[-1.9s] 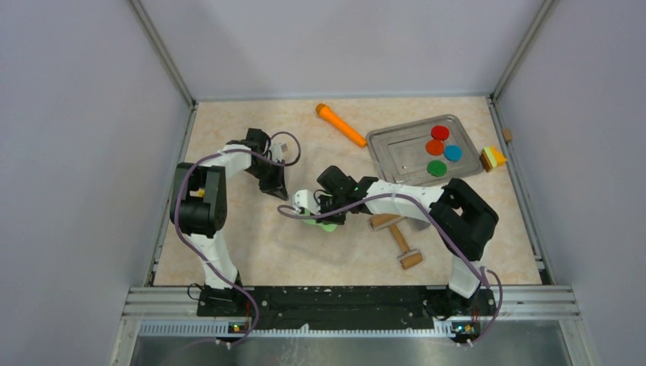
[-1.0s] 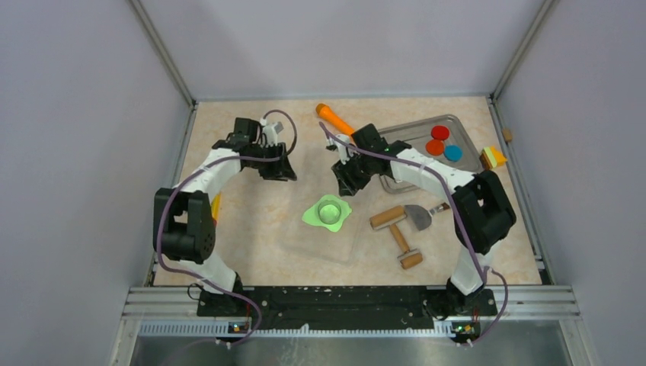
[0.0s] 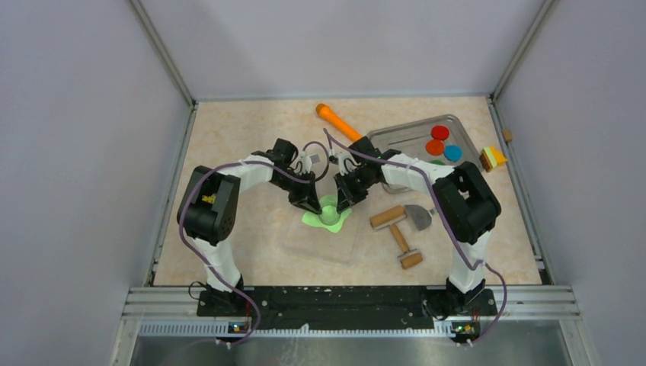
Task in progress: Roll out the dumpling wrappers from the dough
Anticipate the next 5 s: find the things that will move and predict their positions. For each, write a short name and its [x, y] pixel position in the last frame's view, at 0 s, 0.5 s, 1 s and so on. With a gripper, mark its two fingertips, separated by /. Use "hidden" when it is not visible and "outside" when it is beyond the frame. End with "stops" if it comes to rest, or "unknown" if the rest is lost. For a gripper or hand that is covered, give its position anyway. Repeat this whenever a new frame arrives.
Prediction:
robot's left gripper: [321, 212]/[321, 212] [320, 212]/[320, 212] [320, 212]/[320, 212] [320, 196]/[325, 196] [323, 195]/[327, 195] [322, 200]/[326, 201] [324, 205]/[324, 205] [324, 205]/[324, 205] [324, 203]/[325, 203] [294, 190]/[302, 190] [292, 203]/[298, 202]
robot's right gripper: [338, 211]/[339, 210] [338, 210]/[338, 210] [338, 209]/[338, 209] [336, 202]/[339, 199] [336, 224]/[333, 216] [335, 225]/[331, 218] [333, 221]/[332, 220] [332, 222]/[332, 222] [327, 222]/[327, 221] stops

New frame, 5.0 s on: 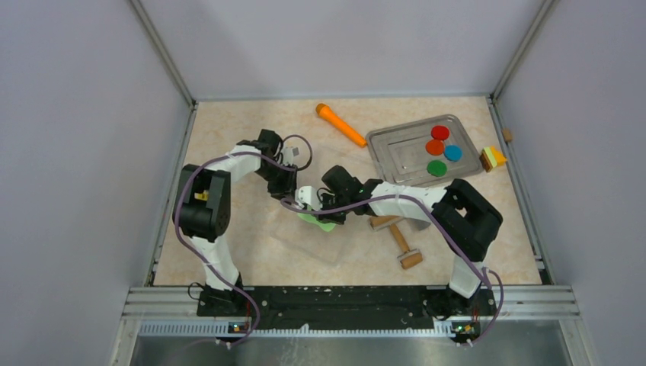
robot's right gripper: [323, 221]/[323, 220] [323, 221]/[323, 221] [323, 220]/[323, 220] [321, 219]/[321, 219] [322, 222]/[324, 217] [329, 201]/[334, 192] [332, 192]/[337, 176] [310, 228]/[308, 209] [316, 224]/[312, 206] [316, 216]/[314, 201] [315, 213]/[315, 207]

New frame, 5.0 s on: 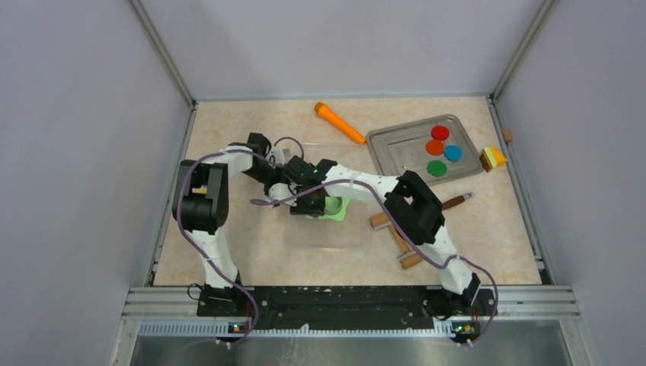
light green dough sheet: [327, 206] [328, 205] [331, 205] [333, 206] [337, 207] [340, 201] [346, 196] [351, 180] [354, 165] stops
metal ring cutter: [331, 204] [332, 204] [332, 205] [332, 206] [334, 207] [337, 203] [341, 198] [348, 183] [354, 167] stops
robot's right gripper: [315, 214]/[314, 206] [314, 209]/[314, 207] [316, 206]/[317, 204] [322, 203]/[322, 201] [331, 201]/[331, 199] [340, 185]/[341, 184] [349, 177]/[350, 176] [351, 150]/[352, 149] [344, 142]/[346, 141] [326, 193]/[333, 181] [324, 159]/[337, 144]

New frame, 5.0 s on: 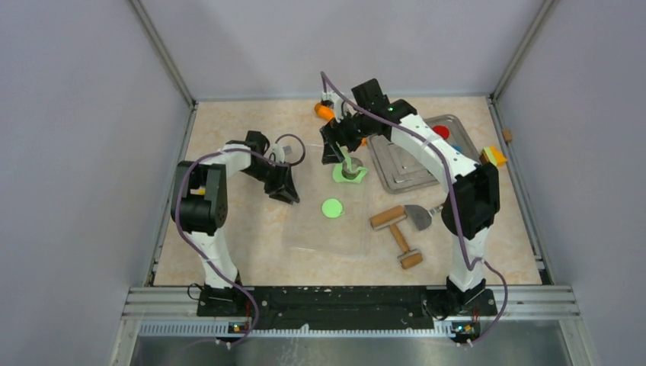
robot's left gripper: [294, 201]/[299, 200] [302, 155]/[310, 154] [327, 151]/[333, 147] [336, 156]/[341, 151] [334, 156]/[341, 151] [327, 162]/[336, 158] [329, 160]/[338, 155] [329, 161]/[338, 162] [335, 137]/[339, 156] [340, 133]/[343, 154] [342, 131]/[345, 151]
robot's right gripper: [324, 160]/[337, 145] [327, 157]/[342, 156] [327, 156]/[343, 153] [320, 159]/[337, 155] [321, 159]/[337, 155] [323, 160]/[339, 155] [340, 149]/[355, 143] [362, 133]/[377, 129] [359, 147]/[375, 147] [343, 151]/[360, 152] [340, 149]/[357, 150]

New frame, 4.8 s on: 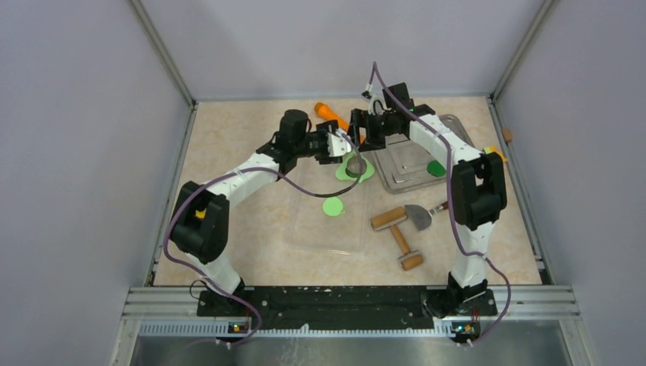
robot's left gripper: [342, 131]/[345, 152] [338, 133]/[342, 153] [325, 138]/[335, 148] [334, 150]/[344, 151] [334, 154]/[344, 154] [330, 147]/[340, 149] [318, 161]/[329, 163] [297, 166]/[308, 166] stops
robot's right gripper: [340, 149]/[357, 151] [349, 150]/[367, 150] [349, 152]/[366, 150] [346, 152]/[362, 151] [345, 152]/[361, 151] [351, 151]/[366, 150] [357, 145]/[360, 143] [350, 169]/[353, 165] [350, 170]/[354, 166] [351, 173]/[353, 170] [350, 170]/[350, 170]

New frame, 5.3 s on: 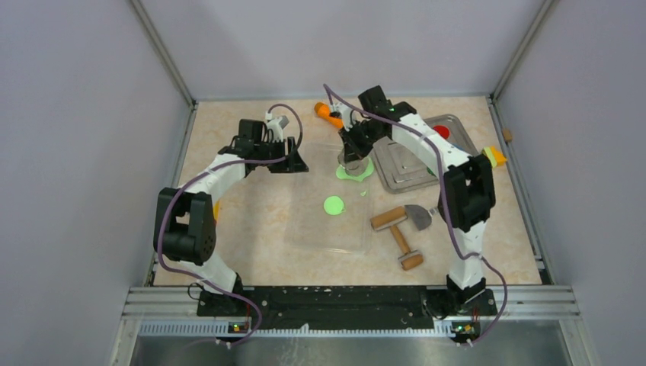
metal ring cutter: [351, 161] [338, 167] [328, 164] [321, 167] [311, 169] [284, 173] [252, 193] [252, 200] stops
robot's left gripper: [296, 169]/[308, 169] [307, 167]/[317, 159] [315, 165]/[317, 153] [316, 160]/[317, 154] [313, 159]/[313, 159] [290, 164]/[290, 164] [262, 196]/[264, 196] [260, 185]/[269, 188] [348, 161]/[356, 177] [421, 191]/[427, 208] [436, 197]/[443, 214]
robot's right gripper: [346, 161]/[346, 161] [336, 162]/[336, 162] [329, 158]/[329, 158] [318, 162]/[318, 162] [320, 169]/[323, 170] [354, 172]/[365, 167] [427, 180]/[442, 176] [464, 189]/[482, 194] [465, 180]/[481, 188] [476, 158]/[492, 168] [467, 163]/[481, 173]

